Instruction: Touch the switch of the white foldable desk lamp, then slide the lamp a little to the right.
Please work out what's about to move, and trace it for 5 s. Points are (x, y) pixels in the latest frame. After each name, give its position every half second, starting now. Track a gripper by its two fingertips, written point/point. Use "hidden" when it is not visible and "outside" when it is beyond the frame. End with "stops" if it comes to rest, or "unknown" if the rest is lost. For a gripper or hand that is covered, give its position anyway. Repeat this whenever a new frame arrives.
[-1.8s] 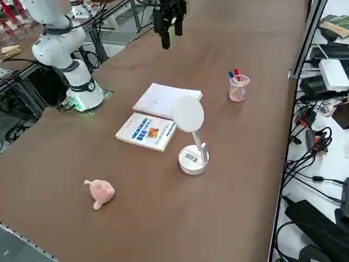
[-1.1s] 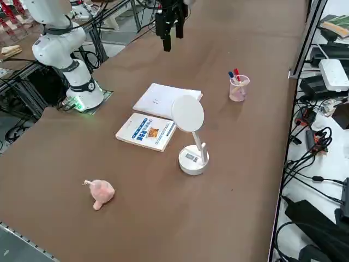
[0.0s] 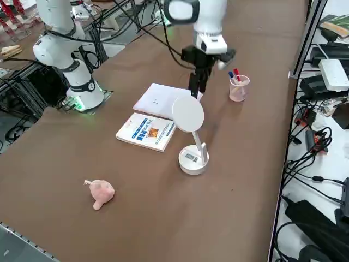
gripper: (193, 102)/(202, 92) (195, 122)/(203, 114) (193, 132)/(200, 125) (194, 139)/(200, 132) (194, 145)/(201, 138) (194, 148)/(200, 140) stops

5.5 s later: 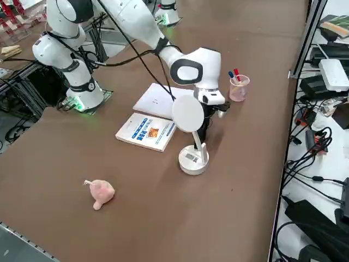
gripper: (197, 148)/(203, 140) (197, 147)/(204, 138) (197, 146)/(203, 136) (197, 148)/(203, 138) (198, 149)/(204, 139) (198, 149)/(205, 139) (199, 149)/(205, 139) (201, 144)/(206, 134) (207, 134)/(206, 126) (212, 137)/(201, 130) (210, 140)/(193, 133)

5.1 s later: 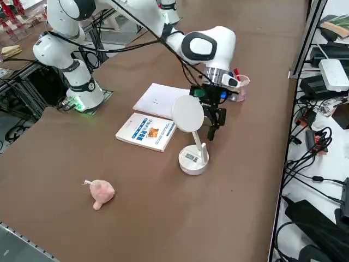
white foldable desk lamp: (191, 136) (191, 136) (191, 136) (190, 136) (186, 138) (177, 137) (166, 136) (157, 134) (155, 135) stops
gripper: (210, 140)/(192, 133) (212, 144)/(191, 138) (211, 148)/(191, 143) (208, 150)/(193, 147) (201, 154)/(195, 153) (200, 153)/(196, 152) (180, 153)/(177, 151) (166, 156)/(163, 153) (164, 157)/(162, 154) (162, 158)/(161, 155) (161, 160)/(160, 157)

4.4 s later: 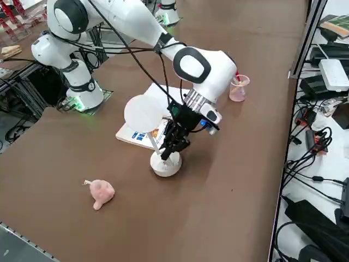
gripper: (162, 157)/(161, 154) (161, 159)/(160, 156) (162, 161)/(160, 156) (173, 162)/(165, 147) (201, 135)/(190, 125) (203, 86)/(193, 77) (180, 40)/(176, 31) (152, 16)/(156, 7) (141, 12)/(150, 3) (153, 30)/(164, 19) (159, 40)/(172, 28)

